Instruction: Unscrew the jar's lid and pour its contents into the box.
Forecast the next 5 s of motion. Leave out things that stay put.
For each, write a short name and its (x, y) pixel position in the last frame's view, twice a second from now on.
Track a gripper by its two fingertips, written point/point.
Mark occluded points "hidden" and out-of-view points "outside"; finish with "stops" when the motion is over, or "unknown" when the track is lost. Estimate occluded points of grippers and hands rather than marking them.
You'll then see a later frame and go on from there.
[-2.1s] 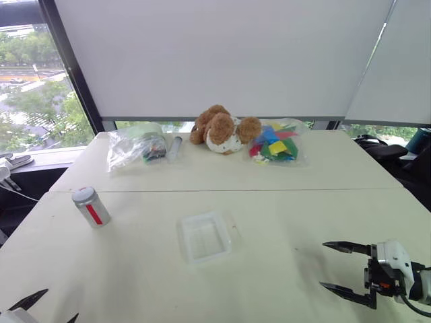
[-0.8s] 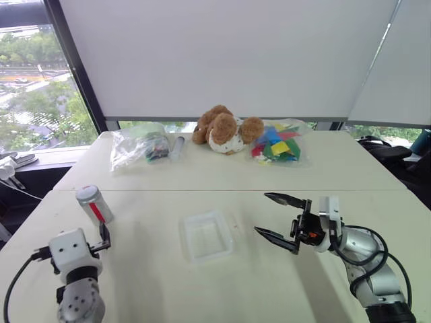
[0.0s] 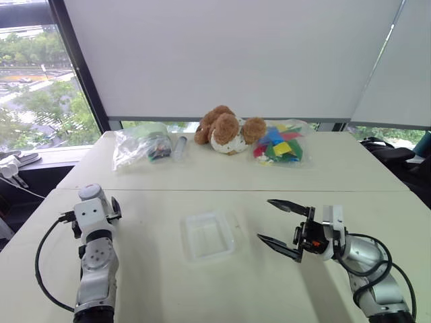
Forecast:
silver jar with red stripe: (98, 206) (107, 194) (153, 195) (205, 223) (214, 222) (217, 224) (219, 225) (214, 221) (217, 218) stops
gray lid with red mark: (90, 192) (98, 179) (145, 177) (205, 203) (214, 203) (217, 204) (219, 205) (212, 201) (215, 199) stops
left gripper: (82, 201)/(112, 196) (96, 187)/(117, 184) (149, 184)/(165, 192) (210, 204)/(217, 228) (220, 204)/(227, 229) (222, 205)/(230, 231) (224, 206)/(233, 234) (218, 202)/(227, 228) (221, 200)/(230, 224) stops
right gripper: (267, 201)/(257, 234) (269, 198)/(258, 231) (250, 186)/(240, 218) (211, 179)/(203, 210) (202, 182)/(197, 215) (207, 182)/(209, 218) (211, 182)/(221, 221) (219, 172)/(226, 208) (215, 173)/(219, 208) (211, 175)/(212, 207) (228, 173)/(230, 202)

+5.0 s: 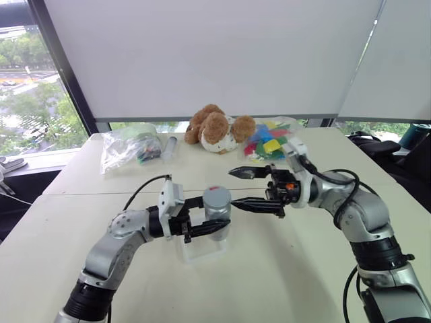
right gripper: (228, 173)/(230, 202) (202, 177)/(200, 209) (199, 178)/(197, 209) (207, 178)/(207, 210) (214, 177)/(218, 210) (197, 176)/(196, 206) (202, 178)/(202, 208) (211, 180)/(212, 208) (226, 177)/(227, 202) (211, 178)/(215, 207) (201, 185)/(203, 210)

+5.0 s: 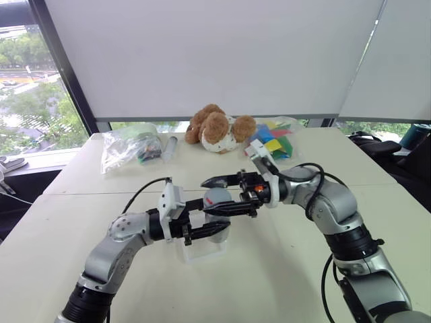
silver jar with red stripe: (218, 218) (213, 216) (195, 205) (182, 200) (164, 191) (172, 189) (184, 190) (190, 193) (159, 195) (105, 202) (82, 216)
gray lid with red mark: (217, 199) (247, 182) (312, 207) (319, 216) hidden hidden hidden hidden hidden hidden hidden
left gripper: (222, 202)/(231, 223) (218, 201)/(227, 222) (200, 192)/(208, 209) (188, 188)/(195, 203) (172, 181)/(178, 198) (176, 190)/(185, 187) (186, 196)/(195, 186) (195, 196)/(203, 196) (160, 194)/(172, 194) (96, 194)/(117, 194) (72, 211)/(92, 207)
right gripper: (201, 185)/(203, 210) (232, 173)/(237, 188) (306, 195)/(296, 207) (319, 196)/(303, 212) (286, 196)/(279, 225) (267, 204)/(263, 238) (266, 206)/(261, 239) (264, 205)/(258, 238) (258, 200)/(252, 234) (249, 192)/(243, 228) (241, 191)/(236, 227)

